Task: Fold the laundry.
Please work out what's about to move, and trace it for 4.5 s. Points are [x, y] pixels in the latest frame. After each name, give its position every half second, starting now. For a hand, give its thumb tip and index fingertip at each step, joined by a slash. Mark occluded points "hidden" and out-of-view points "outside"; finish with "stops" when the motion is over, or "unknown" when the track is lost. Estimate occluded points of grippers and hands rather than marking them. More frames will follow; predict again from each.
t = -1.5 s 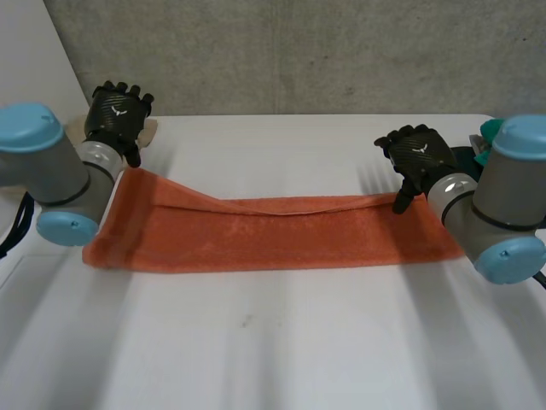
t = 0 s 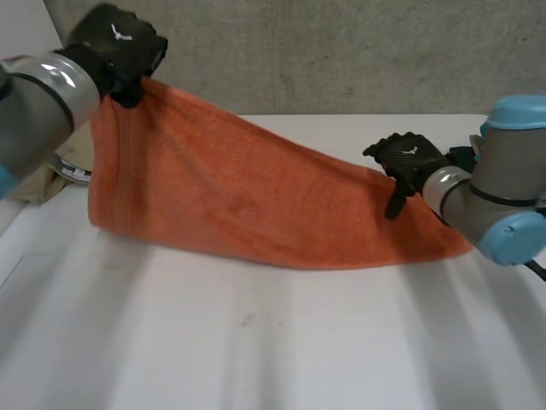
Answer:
orange towel: [243, 196] [222, 189] [195, 164] [230, 56] [260, 200] [273, 201] [268, 189] [267, 160] [280, 64] [278, 116]
left robot hand: [132, 102]/[154, 71] [110, 95]/[129, 62] [109, 55]/[122, 24] outside [125, 166]/[137, 140] [124, 165]/[135, 139] [102, 158]/[109, 134] [85, 152]/[89, 129] outside [119, 198]/[128, 174]
right robot hand: [390, 216]/[364, 153] [390, 172]/[377, 134] [329, 219]/[316, 182] [389, 34]/[384, 9] [361, 223]/[345, 192] [411, 225]/[381, 183] [435, 197]/[411, 165] [455, 174]/[436, 151] outside [426, 209]/[409, 184]

